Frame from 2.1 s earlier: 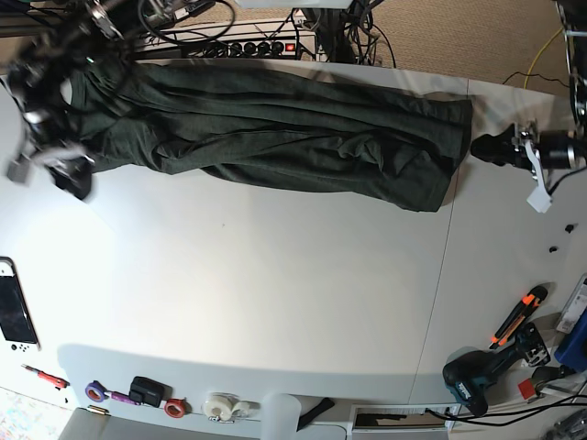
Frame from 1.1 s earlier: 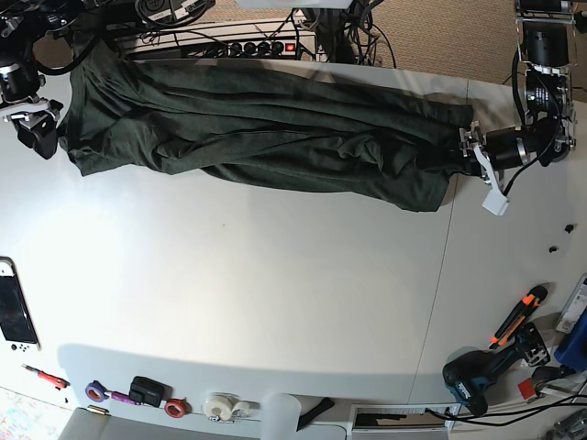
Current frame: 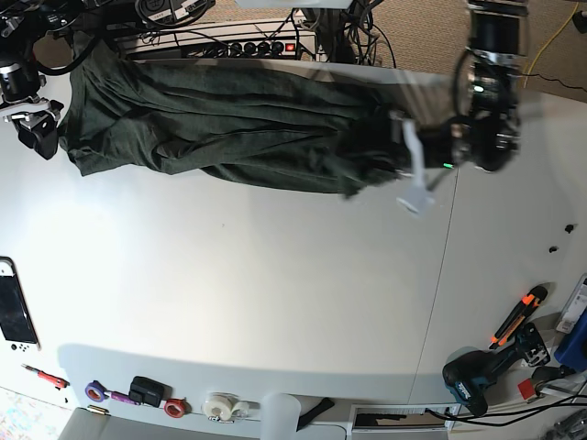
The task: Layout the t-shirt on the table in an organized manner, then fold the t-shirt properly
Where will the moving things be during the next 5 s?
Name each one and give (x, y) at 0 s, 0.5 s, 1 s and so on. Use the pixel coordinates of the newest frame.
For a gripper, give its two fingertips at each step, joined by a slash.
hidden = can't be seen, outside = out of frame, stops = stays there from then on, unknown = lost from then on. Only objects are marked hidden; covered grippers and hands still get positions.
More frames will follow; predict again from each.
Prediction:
dark green t-shirt: (230, 121) (203, 119) (196, 118) stops
robot's left gripper: (336, 157)/(336, 156) (239, 145)/(239, 144) (230, 155)/(220, 136) (244, 168)/(243, 166) (308, 176)/(308, 176) (311, 160)/(311, 160) (282, 135)/(282, 134) (229, 82)/(229, 82) (262, 152)/(256, 136) (283, 164)/(273, 142) (277, 160)/(268, 140)

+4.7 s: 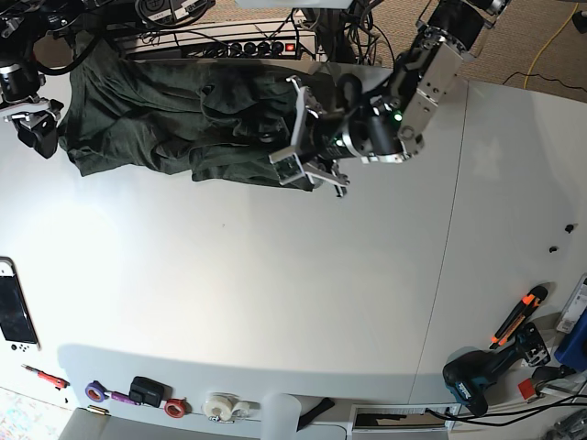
robot's left gripper: (275, 161)/(265, 140) (275, 157)/(273, 154) (232, 160)/(231, 158) (200, 185)/(199, 183) (212, 191)/(196, 165) (230, 188)/(215, 162) (229, 194)/(214, 168) (233, 199)/(217, 173) (233, 199)/(217, 173) (257, 206)/(245, 189) (366, 167)/(366, 166)
robot's right gripper: (58, 150)/(42, 141) (58, 150)/(42, 141) (58, 150)/(42, 141) (58, 150)/(42, 141) (48, 145)/(32, 135) (55, 122)/(47, 108) (76, 127)/(69, 114) (90, 134)/(84, 123) (98, 133)/(92, 123) (113, 131)/(113, 130) (128, 142)/(128, 142)

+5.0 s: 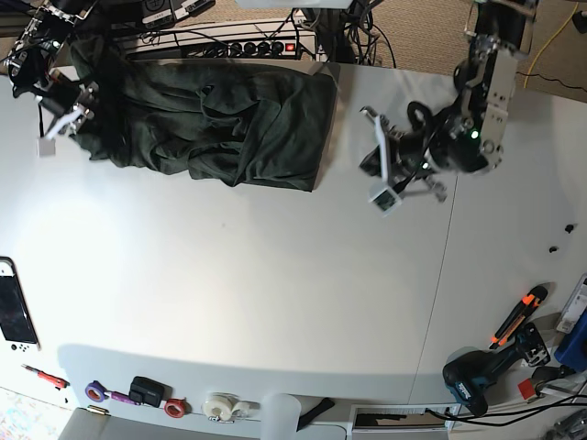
dark green t-shirt: (205, 117) (223, 124) (240, 127) (249, 126) (248, 126) (248, 126) (248, 126) (248, 126) (249, 126) (257, 126) (264, 126)
robot's left gripper: (365, 171)/(364, 171) (360, 130)/(360, 129) stops
robot's right gripper: (127, 139)/(127, 139) (174, 160)/(173, 160) (250, 162)/(249, 162) (319, 139)/(299, 152) (235, 171)/(211, 177) (163, 151)/(149, 142) (174, 163)/(162, 153) (197, 164)/(195, 163) (209, 165)/(207, 164) (209, 180)/(207, 181) (322, 130)/(320, 132)

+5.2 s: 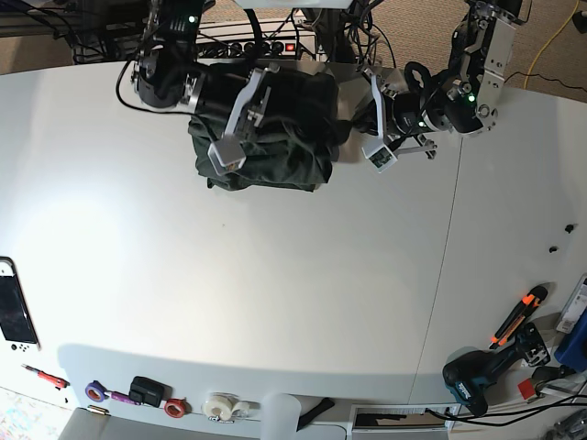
robot's left gripper: (356, 129)/(356, 128) (359, 136)/(358, 135) (356, 166)/(347, 158) (330, 180)/(314, 167) (323, 152)/(308, 141) (296, 131)/(280, 116) (286, 163)/(285, 162) (302, 222)/(301, 221) (325, 231)/(304, 210) (305, 196)/(305, 196) (272, 109)/(272, 109)
robot's right gripper: (328, 118)/(327, 121) (318, 88)/(311, 97) (307, 99)/(297, 118) (229, 113)/(217, 121) (268, 78)/(255, 87) (267, 75)/(253, 84) (267, 75)/(253, 84) (267, 75)/(253, 84) (289, 89)/(275, 105) (250, 159)/(250, 159) (218, 157)/(217, 158)

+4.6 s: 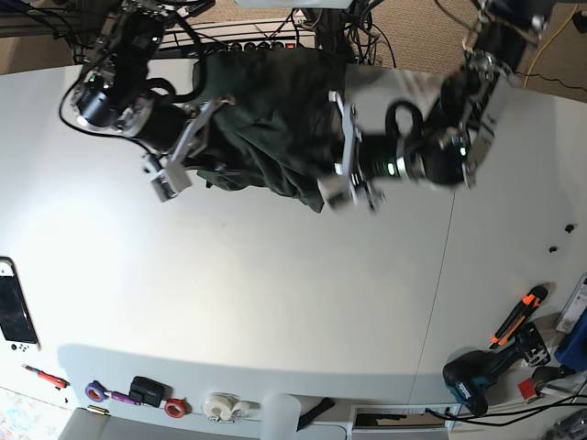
dark green t-shirt: (264, 122) (264, 122) (263, 122) (263, 122) (263, 122) (265, 124) (269, 128) (272, 132) (272, 136) (272, 137) (254, 154)
robot's left gripper: (296, 166)/(295, 166) (275, 108)/(275, 108) (289, 94)/(289, 94) (289, 84)/(289, 84) (292, 91)/(292, 91) (299, 95)/(299, 95) (309, 109)/(309, 109) (313, 173)/(313, 173) (330, 267)/(330, 267) (400, 266)/(400, 266) (403, 259)/(403, 259)
robot's right gripper: (242, 158)/(242, 159) (222, 155)/(222, 156) (216, 136)/(215, 136) (178, 203)/(178, 203) (216, 206)/(215, 206) (232, 177)/(232, 177) (218, 179)/(217, 179) (205, 181)/(204, 181) (200, 204)/(199, 205) (323, 136)/(323, 136) (319, 65)/(319, 66)

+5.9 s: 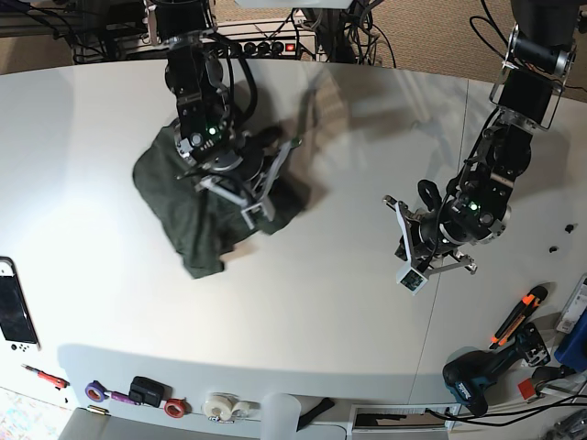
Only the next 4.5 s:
dark green t-shirt: (213, 192) (206, 192) (206, 191) (190, 187) (148, 177) (106, 168) (89, 161) (78, 154) stops
robot's left gripper: (403, 259)/(402, 259) (403, 259)/(402, 258) (400, 240)/(400, 239) (400, 239)/(399, 239) (400, 239)/(400, 239) (400, 239)/(400, 239) (400, 239)/(400, 239) (400, 281)/(400, 280) (407, 259)/(407, 259) (352, 143)/(352, 143)
robot's right gripper: (274, 177)/(274, 177) (241, 244)/(240, 244) (208, 217)/(208, 217) (173, 201)/(173, 201) (206, 190)/(206, 190) (121, 173)/(120, 173) (38, 168)/(38, 167) (18, 212)/(18, 212) outside (50, 67)/(50, 67)

